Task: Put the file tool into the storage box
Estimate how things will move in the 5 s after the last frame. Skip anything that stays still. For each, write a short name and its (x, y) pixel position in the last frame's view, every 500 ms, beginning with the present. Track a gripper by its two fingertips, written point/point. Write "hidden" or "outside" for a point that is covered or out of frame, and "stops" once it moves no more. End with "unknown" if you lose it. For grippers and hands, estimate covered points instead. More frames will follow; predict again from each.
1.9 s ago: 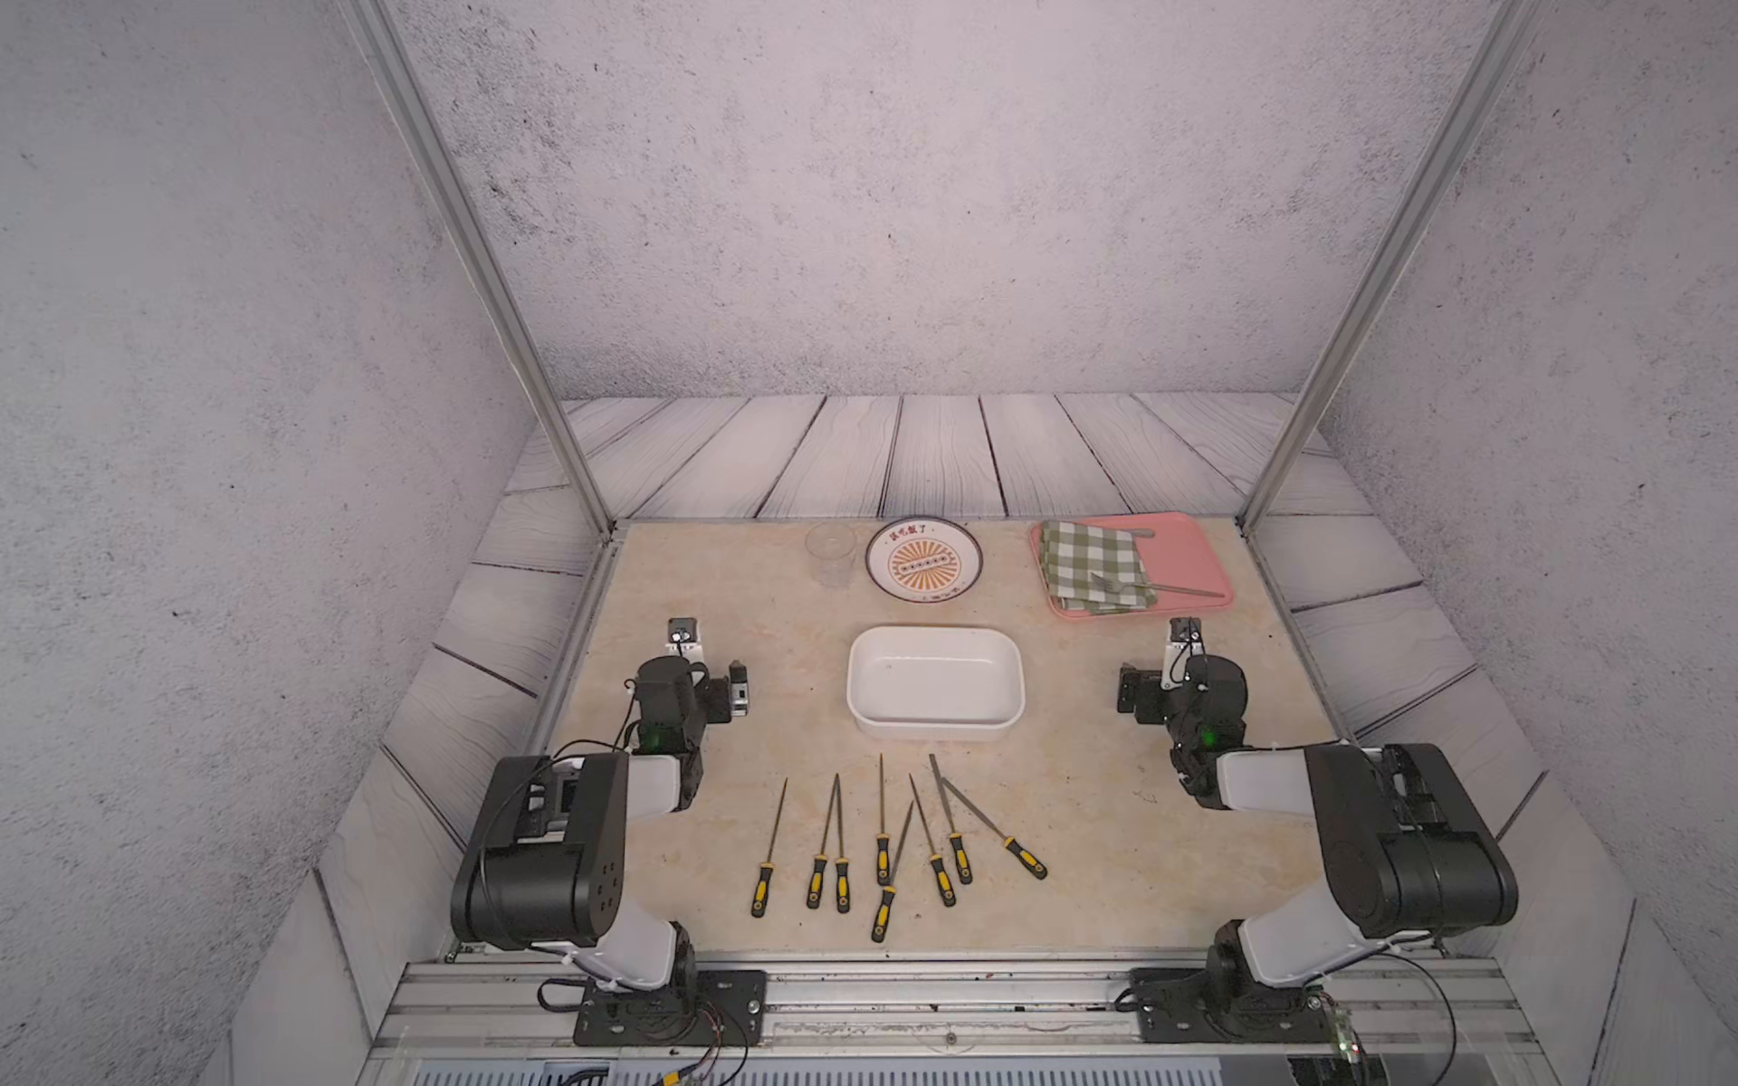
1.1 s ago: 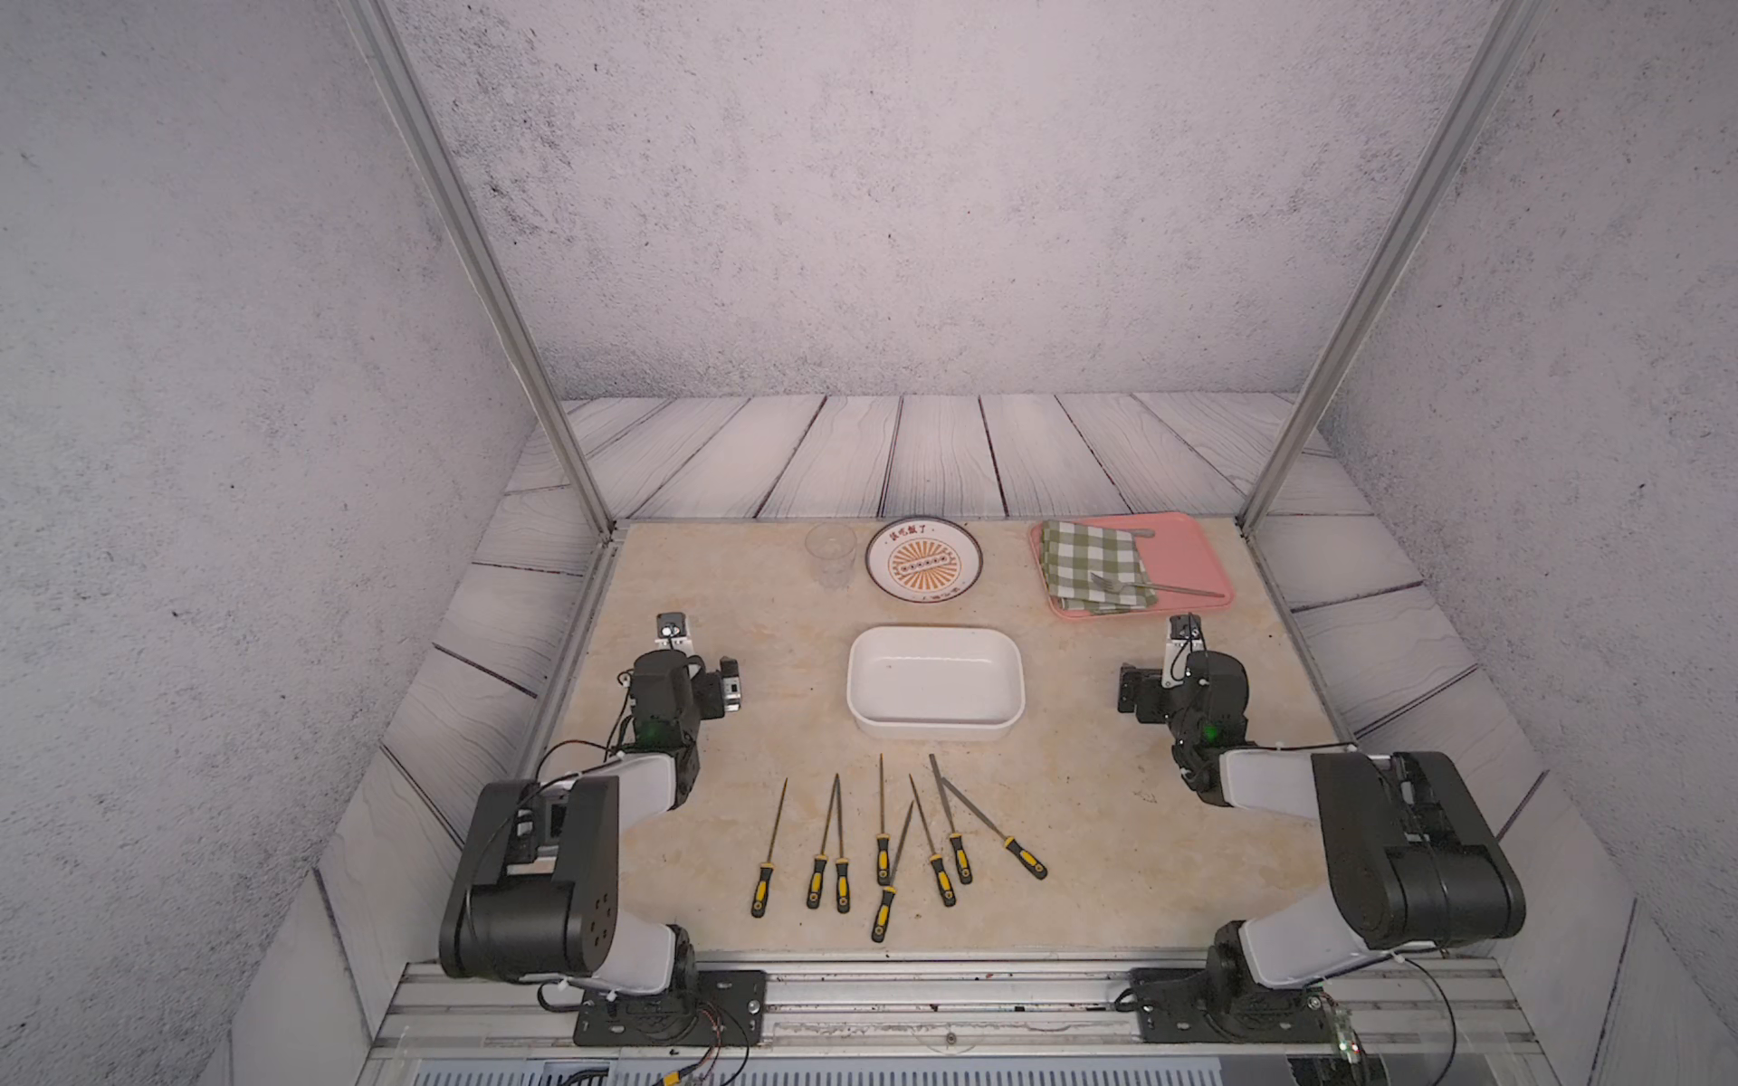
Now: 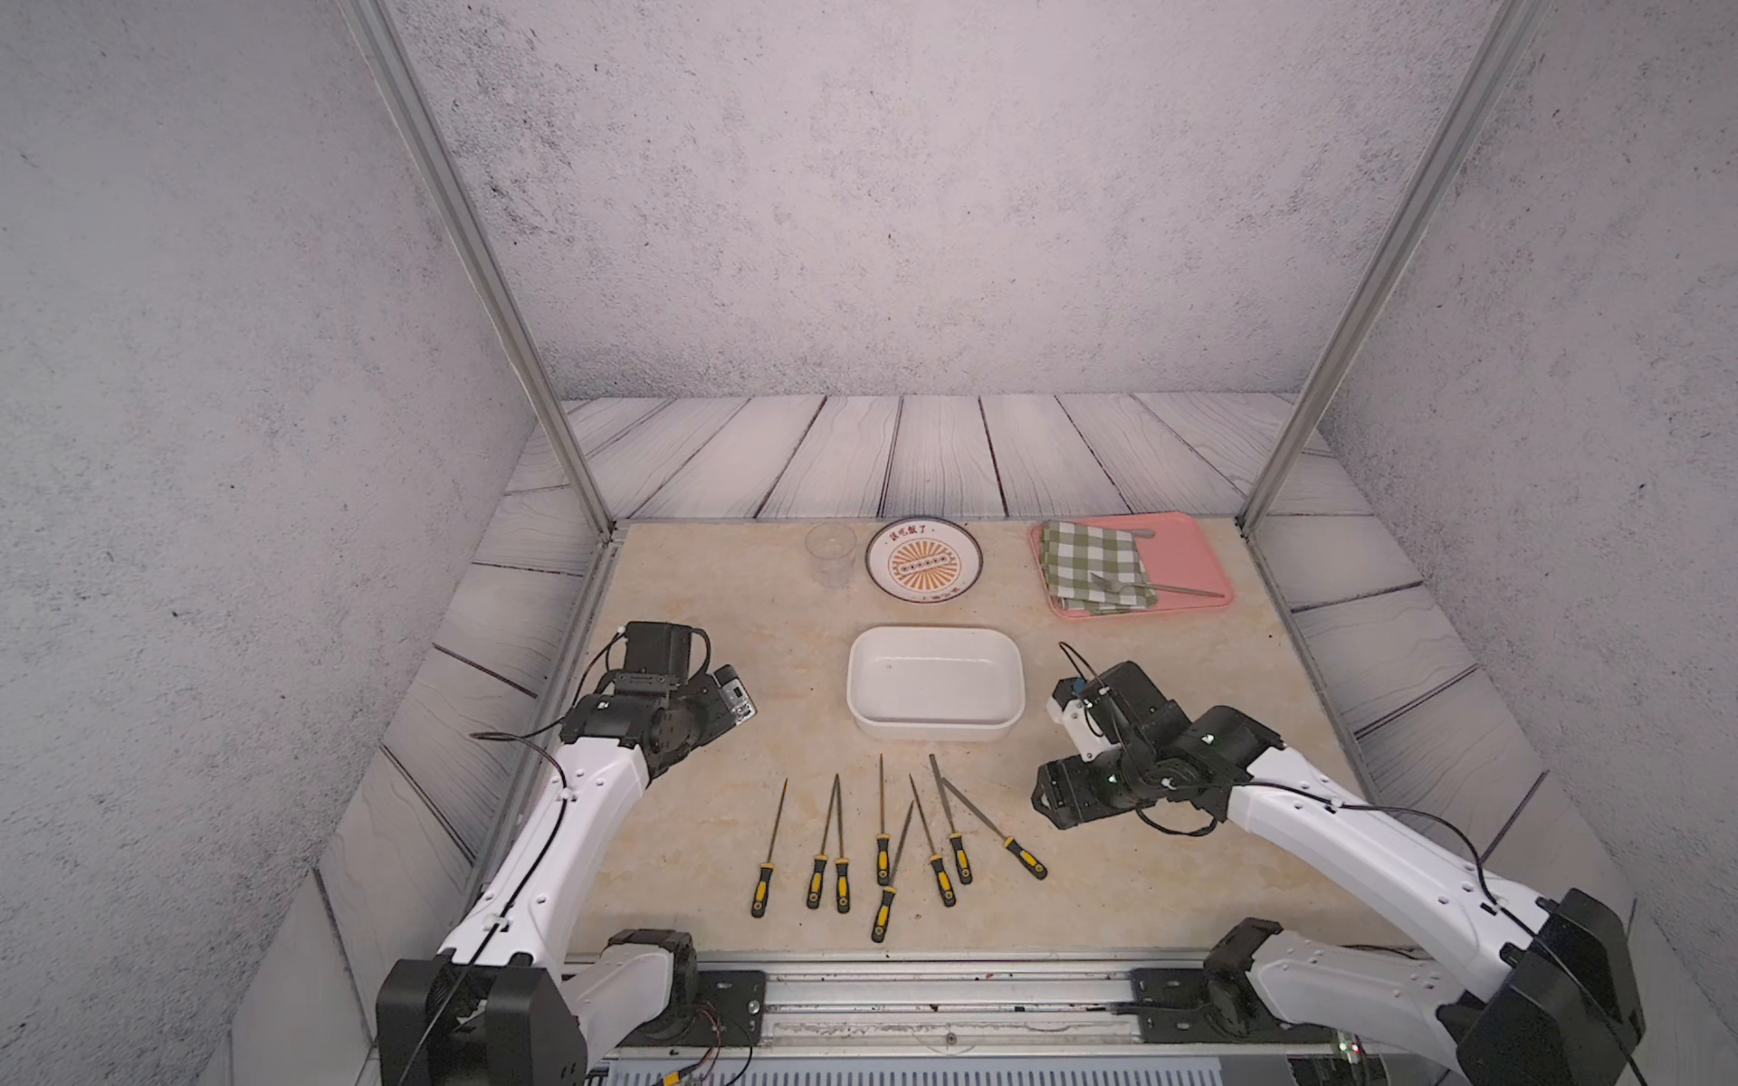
file with black and yellow handle: (997, 828) (997, 828) (997, 828) (997, 828) (991, 817) (967, 759) (946, 675) stops
robot's left gripper: (679, 739)/(743, 699) (703, 748)/(765, 709) (706, 750)/(769, 711) (710, 754)/(774, 717) (706, 755)/(770, 718) (707, 753)/(771, 716) (719, 753)/(779, 712) (728, 756)/(789, 717) (732, 758)/(792, 719) (738, 751)/(798, 713) (776, 738)/(838, 705)
robot's right gripper: (1036, 802)/(1085, 790) (1022, 861)/(1061, 845) (1012, 867)/(1047, 852) (1015, 864)/(1033, 854) (1020, 867)/(1028, 860) (990, 799)/(997, 790) (978, 704)/(982, 695) (965, 685)/(968, 676) (955, 665)/(967, 636) (957, 650)/(982, 621) (1005, 741)/(1039, 726)

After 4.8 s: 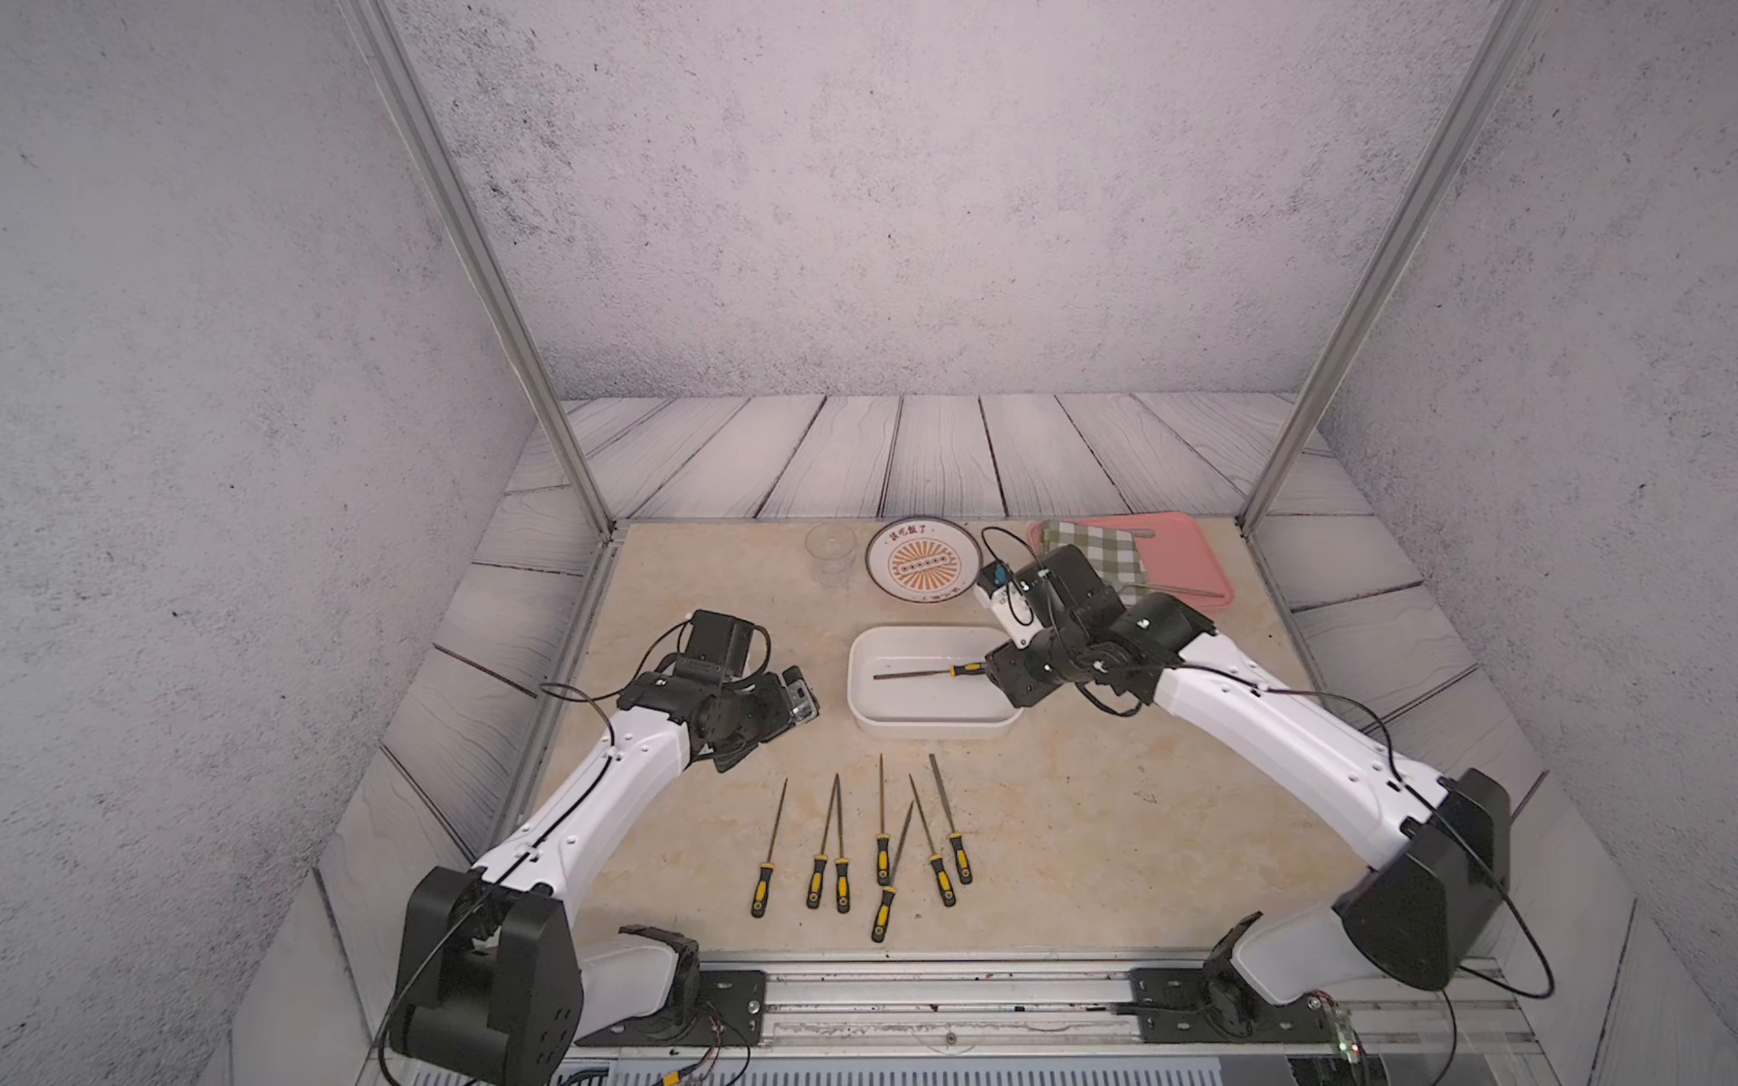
file with black and yellow handle: (951, 823) (951, 823) (951, 823) (951, 823) (952, 823) (958, 820) (965, 807) (961, 754) (942, 686) (932, 671) (936, 687)
robot's right gripper: (990, 675)/(1024, 653) (1001, 811)/(1035, 805) (964, 846)/(999, 836) (952, 850)/(988, 837) (953, 858)/(985, 844) (963, 857)/(985, 847) (984, 853)/(992, 847) (995, 806)/(1002, 799) (980, 695)/(984, 687) (956, 691)/(959, 683) (972, 716)/(974, 709)

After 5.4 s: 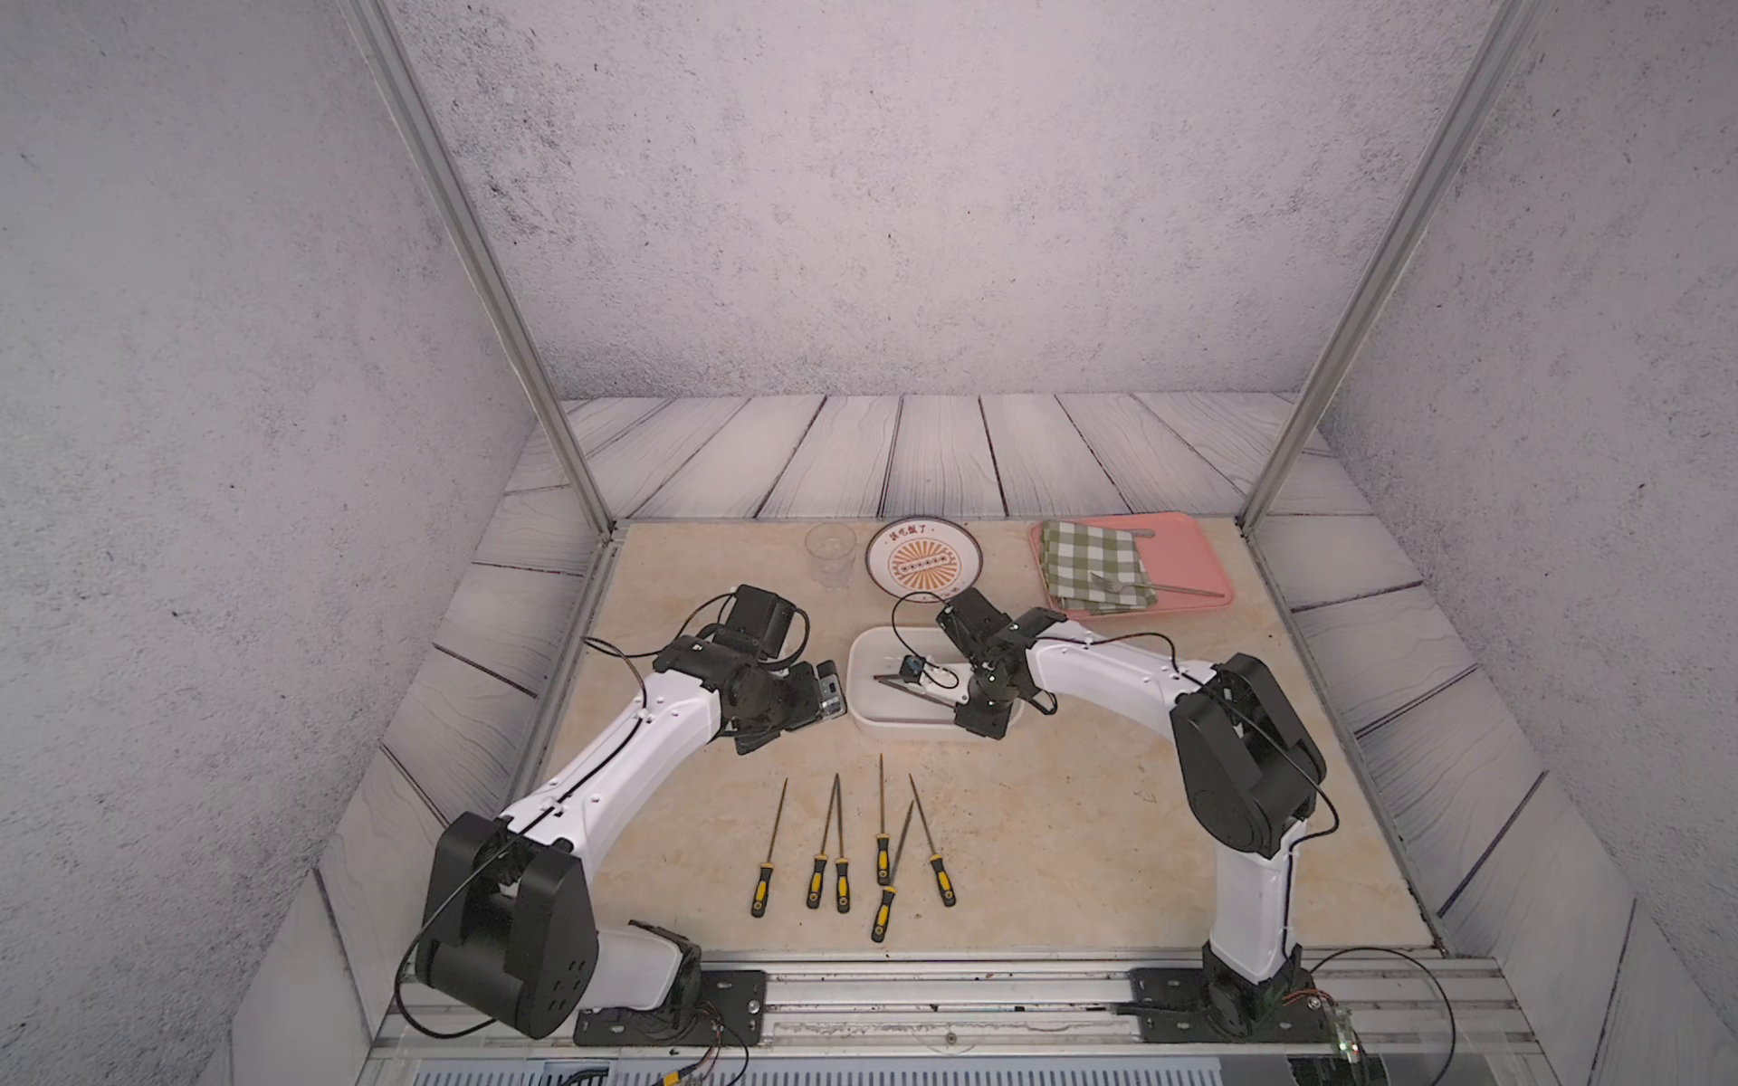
file with black and yellow handle: (931, 844) (931, 844) (931, 844) (931, 844) (931, 844) (931, 844) (936, 822) (946, 768) (942, 662) stops
robot's left gripper: (780, 731)/(846, 704) (780, 731)/(845, 704) (782, 725)/(847, 696) (777, 734)/(837, 696) (771, 748)/(832, 709) (743, 757)/(809, 722) (753, 779)/(817, 741) (756, 761)/(819, 722) (754, 751)/(813, 704) (767, 744)/(828, 704) (777, 735)/(838, 703)
robot's right gripper: (969, 721)/(972, 713) (967, 729)/(974, 709) (962, 670)/(980, 653) (995, 792)/(1019, 783) (959, 868)/(988, 851) (926, 879)/(959, 863) (938, 877)/(949, 871) (965, 817)/(973, 810) (970, 698)/(975, 691) (955, 710)/(959, 703) (962, 693)/(965, 685)

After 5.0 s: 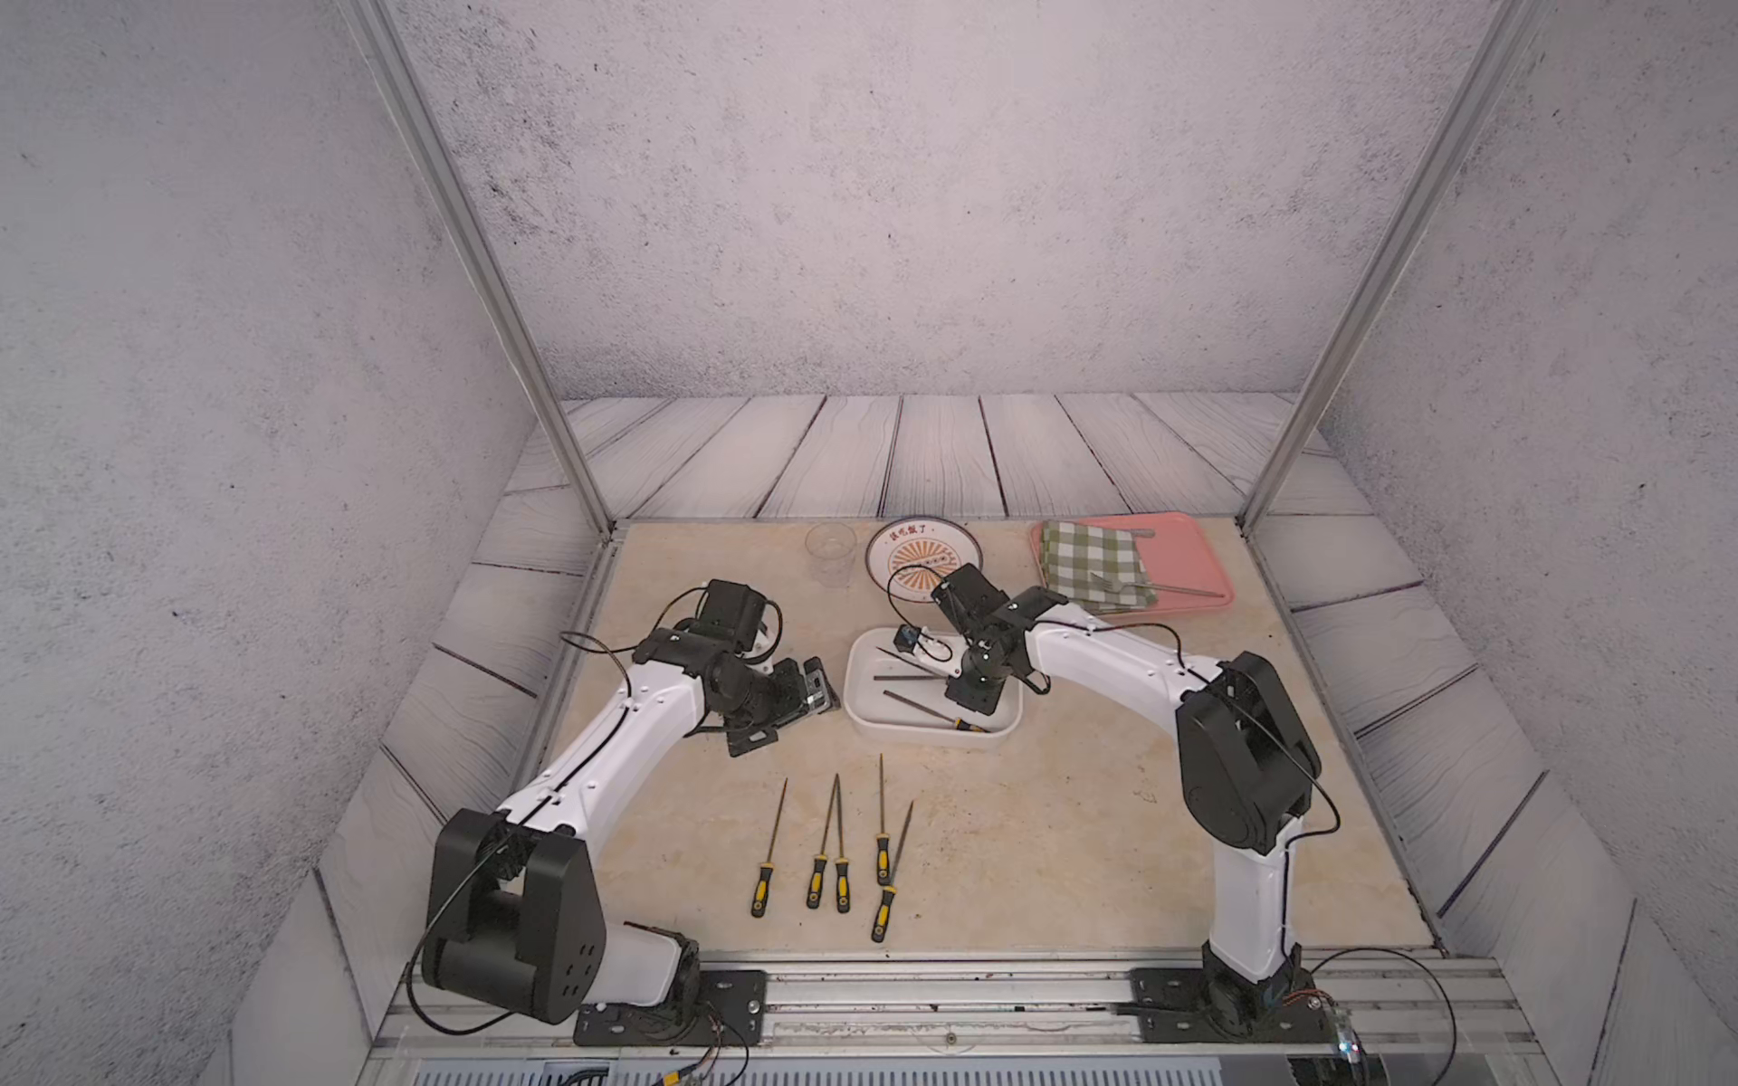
robot's left gripper: (777, 735)/(838, 703) (789, 709)/(848, 679) (788, 725)/(847, 694) (786, 726)/(846, 694) (786, 727)/(846, 696) (785, 732)/(845, 699) (786, 732)/(845, 697) (783, 734)/(843, 700) (765, 755)/(827, 722) (747, 772)/(809, 736) (732, 775)/(793, 735)
robot's right gripper: (962, 693)/(965, 685) (964, 707)/(966, 699) (966, 708)/(968, 700) (958, 697)/(959, 690) (952, 683)/(953, 675) (961, 692)/(962, 684) (952, 699)/(955, 679) (945, 664)/(955, 634) (967, 661)/(999, 652) (929, 813)/(962, 809) (901, 837)/(934, 828)

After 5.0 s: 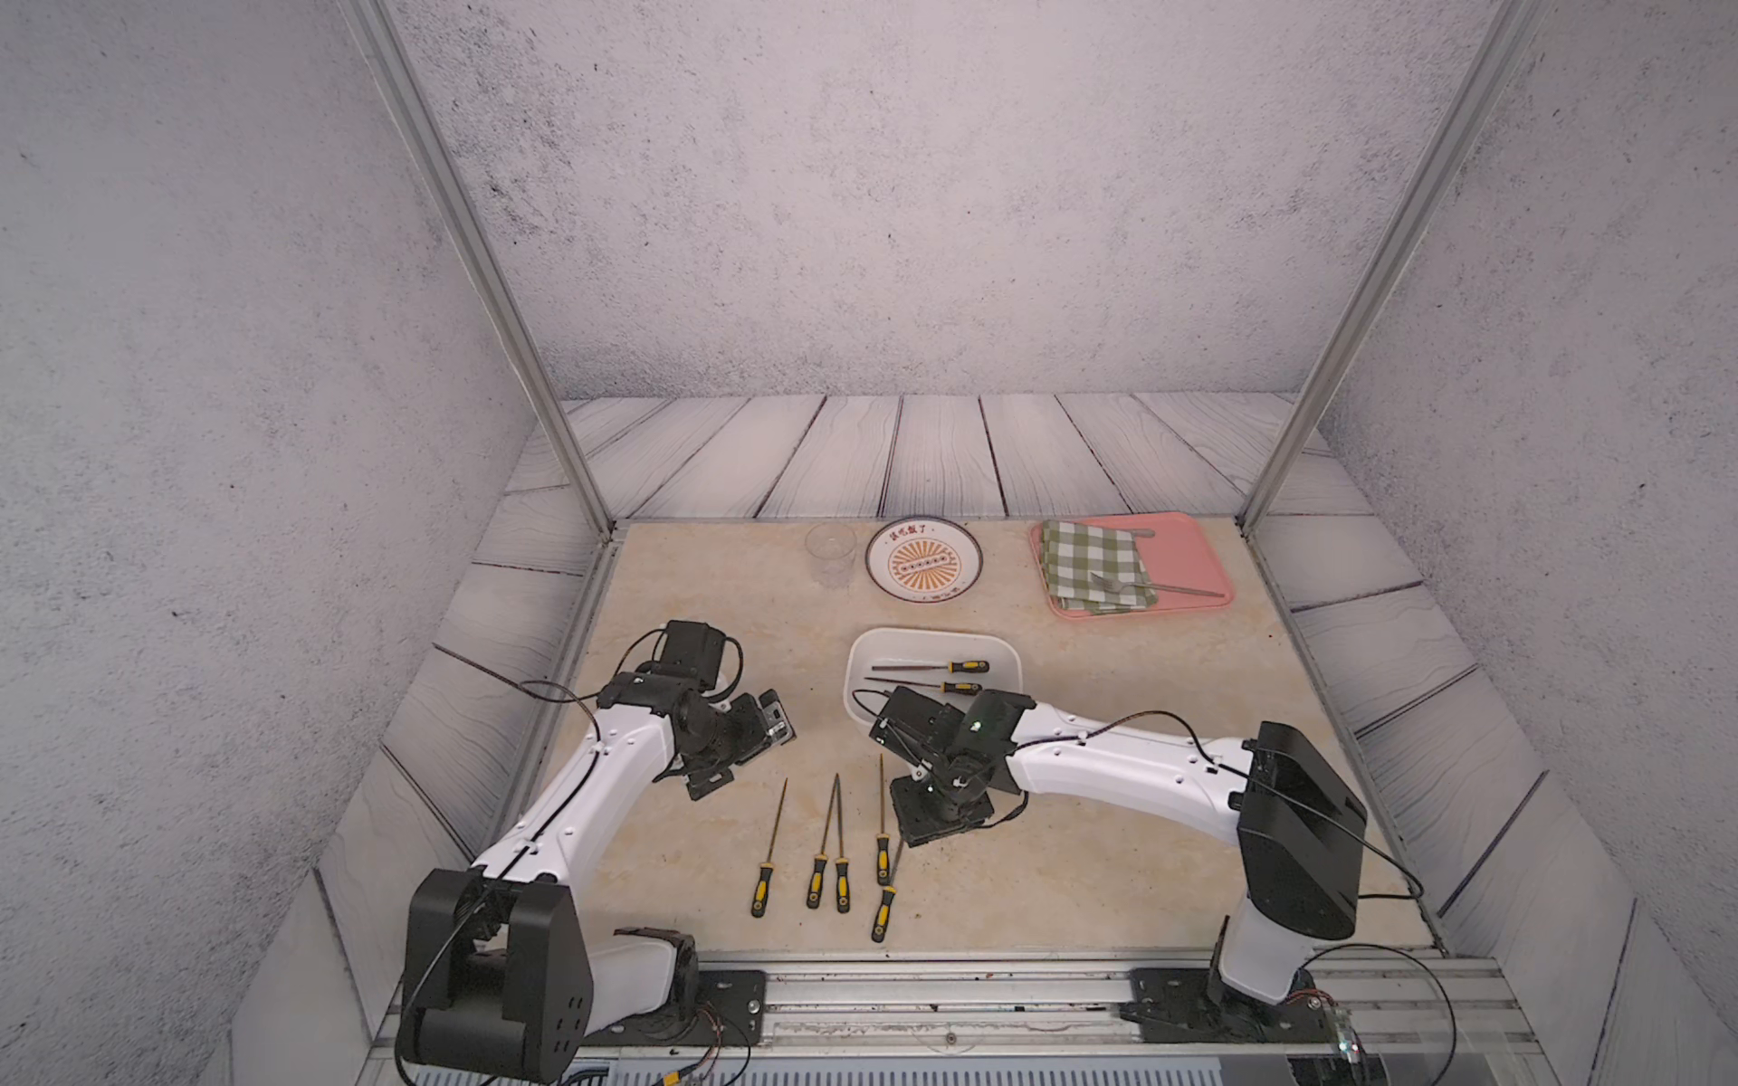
file with black and yellow handle: (883, 823) (883, 823) (881, 822) (875, 820) (872, 820) (875, 803) (884, 740) (899, 700) (913, 674) stops
robot's left gripper: (732, 775)/(793, 735) (729, 790)/(789, 746) (732, 786)/(791, 741) (733, 788)/(793, 744) (733, 783)/(794, 742) (730, 768)/(792, 729) (738, 751)/(797, 711) (747, 718)/(806, 682) (747, 726)/(806, 689) (760, 759)/(819, 723) (765, 743)/(824, 709)
robot's right gripper: (901, 837)/(934, 828) (885, 867)/(915, 854) (867, 863)/(896, 849) (861, 863)/(889, 849) (865, 852)/(886, 841) (877, 834)/(887, 828) (893, 779)/(902, 772) (937, 702)/(943, 695) (934, 697)/(938, 689) (935, 692)/(939, 684) (943, 707)/(946, 698)

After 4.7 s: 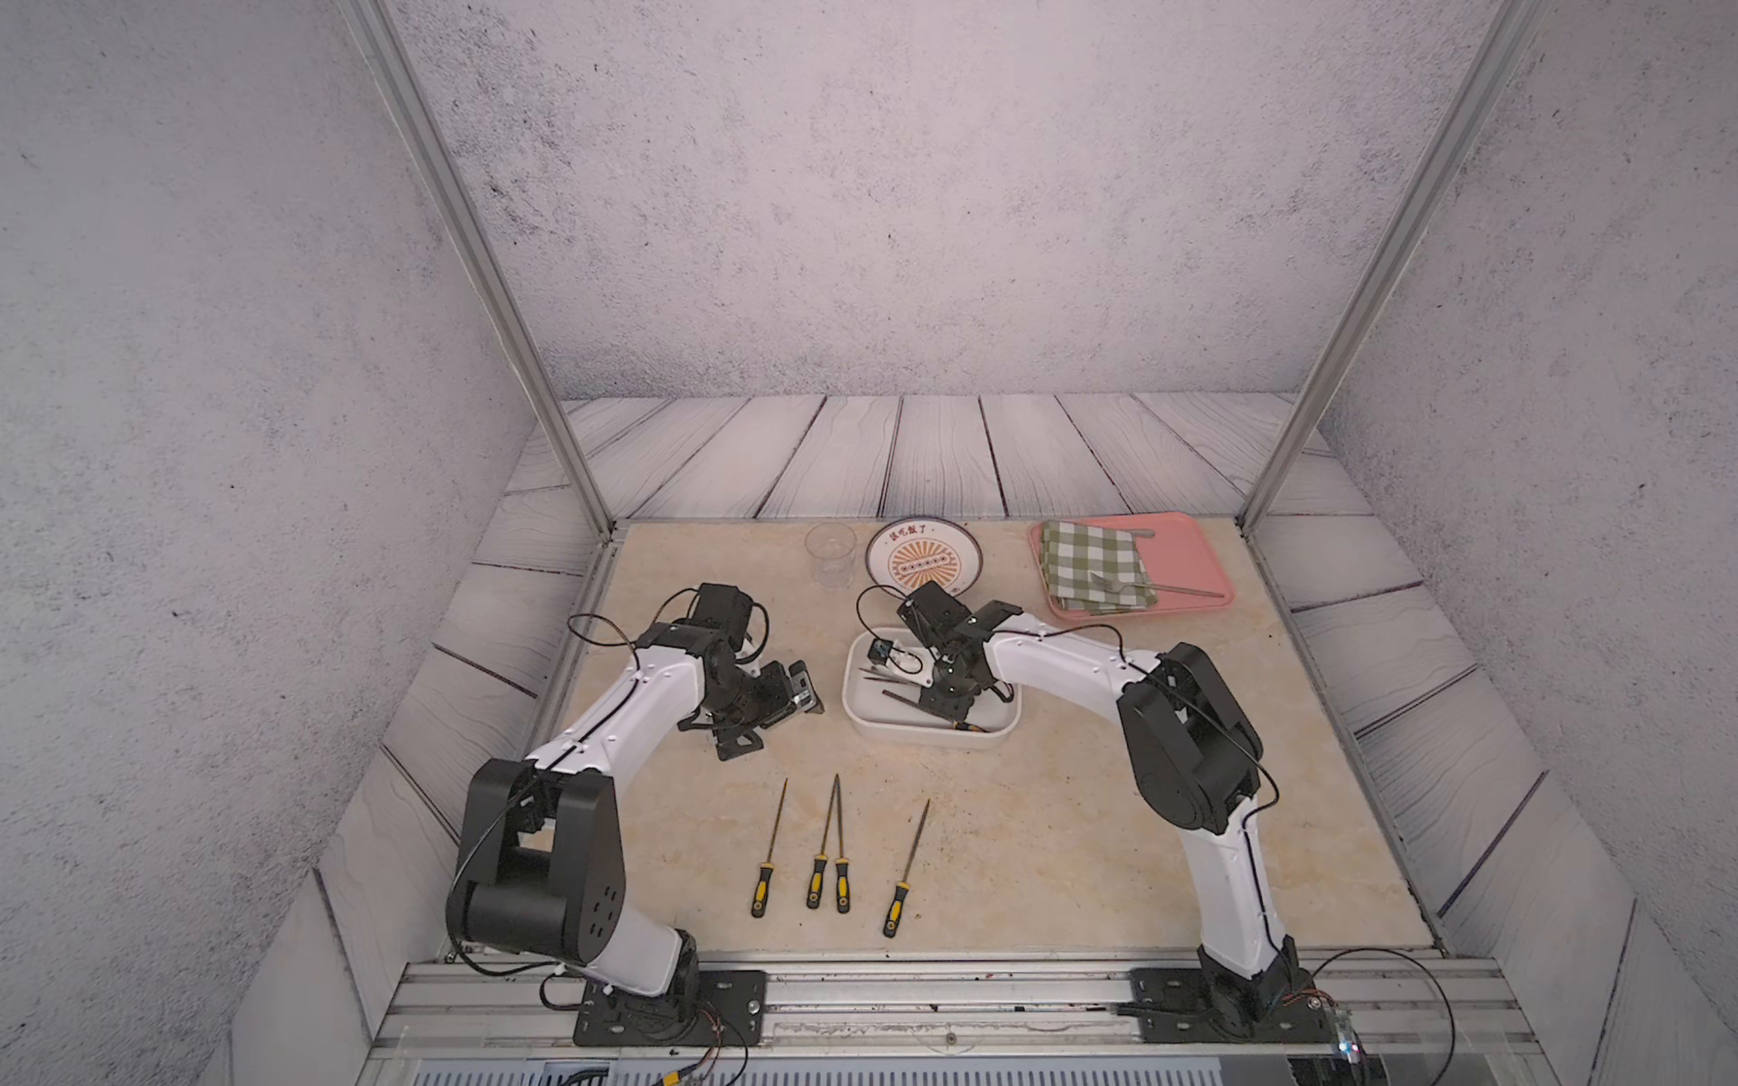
robot's right gripper: (939, 698)/(942, 690) (945, 706)/(948, 698) (952, 700)/(958, 682) (953, 690)/(963, 666) (959, 652)/(983, 634) (985, 769)/(1015, 768) (959, 849)/(994, 842) (927, 858)/(964, 852) (890, 880)/(929, 867) (884, 894)/(923, 879) (908, 894)/(946, 876)

